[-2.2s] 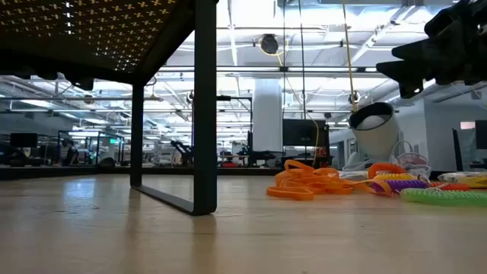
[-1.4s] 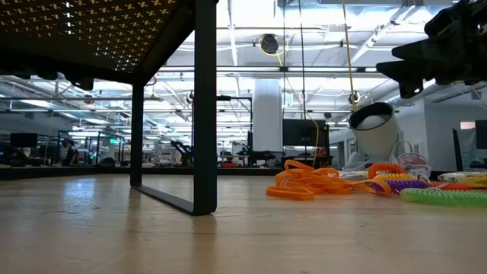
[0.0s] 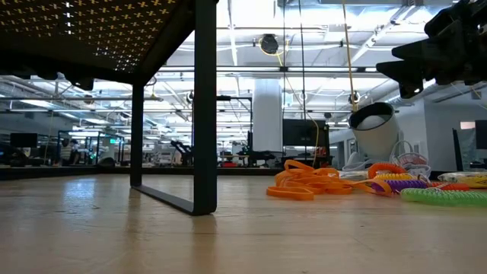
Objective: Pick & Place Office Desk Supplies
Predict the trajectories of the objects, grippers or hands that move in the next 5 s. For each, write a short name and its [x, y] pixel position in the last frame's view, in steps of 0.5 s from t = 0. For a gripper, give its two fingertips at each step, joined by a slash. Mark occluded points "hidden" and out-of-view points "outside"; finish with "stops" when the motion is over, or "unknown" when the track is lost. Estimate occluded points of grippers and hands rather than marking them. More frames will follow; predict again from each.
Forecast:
robot's right gripper: [393, 65]/[379, 77] [393, 65]/[379, 77] [393, 65]/[379, 77] [393, 65]/[379, 77] [393, 65]/[379, 77] [393, 65]/[379, 77] [387, 42]/[376, 61] [375, 44]/[371, 60] [374, 46]/[371, 59] [365, 54]/[355, 70] [464, 138]/[447, 134]

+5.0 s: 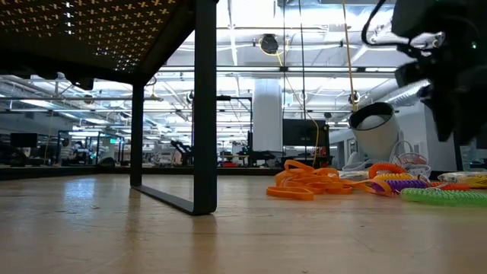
yellow and green crayon box: [472, 180] [472, 180] [472, 180] [470, 178] [435, 139] [366, 58] [322, 6] hidden hidden hidden hidden
robot's left gripper: [119, 66]/[101, 55] [119, 67]/[101, 55] [119, 67]/[101, 55] [119, 67]/[101, 55] [119, 67]/[101, 55] [119, 66]/[101, 54] [121, 43]/[104, 22] [124, 24]/[114, 4] [179, 9]/outside [235, 4]/outside [232, 9]/[241, 10]
robot's right gripper: [464, 138]/[447, 134] outside/[469, 162] outside/[484, 180] [484, 185]/[479, 181] [441, 142]/[438, 148] [350, 35]/[344, 48] outside outside outside outside outside

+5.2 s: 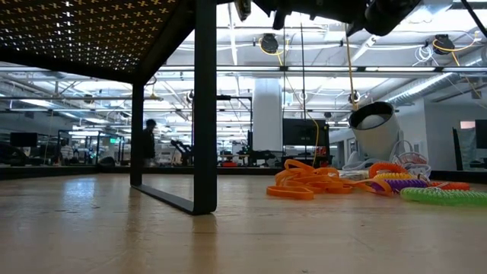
robot's left gripper: [238, 0]/outside outside outside outside outside outside outside outside outside outside outside

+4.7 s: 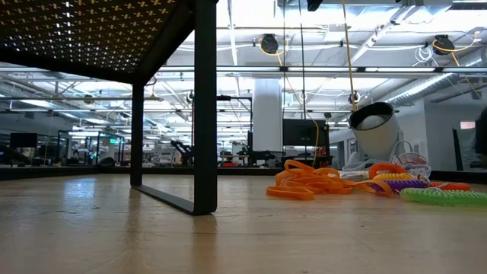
small yellow box: [367, 177] [367, 177] [367, 177] [367, 177] [367, 177] [367, 177] [353, 162] [301, 110] [260, 67] [248, 59] [247, 59]
robot's left gripper: outside outside outside [179, 49]/[182, 40] [157, 86]/[165, 80] [156, 87]/[165, 81] [156, 87]/[165, 81] [173, 65]/[180, 48] [197, 47]/[202, 25] [225, 57]/[234, 37] [234, 58]/[243, 39]
robot's right gripper: outside outside [324, 22]/[319, 32] [334, 83]/[335, 88] [361, 141]/[367, 140] [374, 170]/[386, 169] [376, 178]/[386, 176] [296, 98]/[300, 101] [260, 64]/[264, 64] [251, 69]/[255, 65] [251, 67]/[254, 64]

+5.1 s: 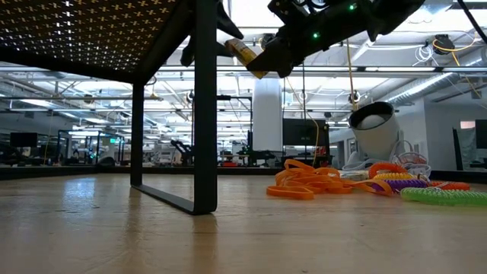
small yellow box: [247, 59] [239, 51] hidden hidden hidden hidden hidden hidden hidden hidden hidden
yellow plastic tray: [114, 15] [114, 15] [114, 15] [114, 15] [114, 15] [114, 15] [114, 15] [114, 15] [114, 15] [124, 17] [161, 21]
robot's left gripper: [235, 57]/[242, 41] [235, 47]/[236, 44] outside outside outside outside outside outside outside outside outside
robot's right gripper: [251, 67]/[254, 64] [249, 65]/[255, 63] [256, 49]/[261, 48] [263, 50]/[269, 49] stops

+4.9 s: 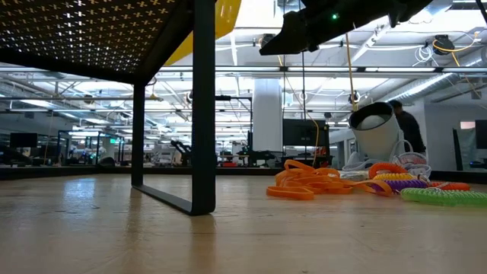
yellow plastic tray: [161, 21] [161, 21] [161, 21] [161, 21] [161, 21] [157, 20] [155, 18] [154, 17] [153, 16] [147, 16] [137, 16]
robot's right gripper: [263, 52]/[269, 51] [259, 52]/[264, 52] [256, 54]/[255, 61] [241, 22]/[237, 35] [229, 24]/[226, 37] [227, 9]/[221, 27] outside/[222, 19] outside/[220, 11] outside/[220, 9] outside/[219, 5] [211, 9]/[206, 25]

